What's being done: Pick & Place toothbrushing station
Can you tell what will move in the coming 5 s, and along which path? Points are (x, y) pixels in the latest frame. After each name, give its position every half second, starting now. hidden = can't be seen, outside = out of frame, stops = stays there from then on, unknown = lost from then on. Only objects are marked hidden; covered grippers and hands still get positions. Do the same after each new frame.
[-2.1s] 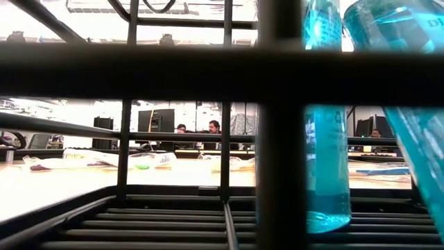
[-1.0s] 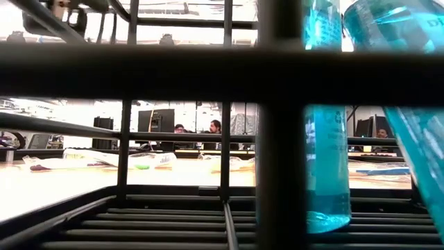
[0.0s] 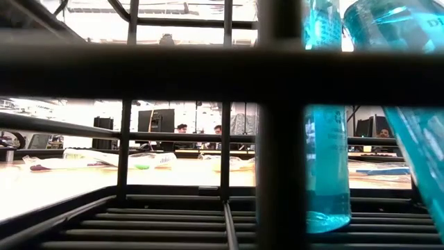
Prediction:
wrapped toothbrush with purple bristles: hidden hidden hidden hidden (11, 163) (13, 164) (16, 164) (20, 165) (42, 134) (31, 110) hidden
wrapped white toothbrush: (94, 158) (94, 158) (94, 158) (94, 158) (94, 158) (98, 158) (105, 159) (112, 160) stops
wrapped toothbrush with green-tipped handle: (137, 161) (137, 161) (137, 161) (137, 161) (137, 161) (144, 162) (154, 163) (164, 164) (169, 164) stops

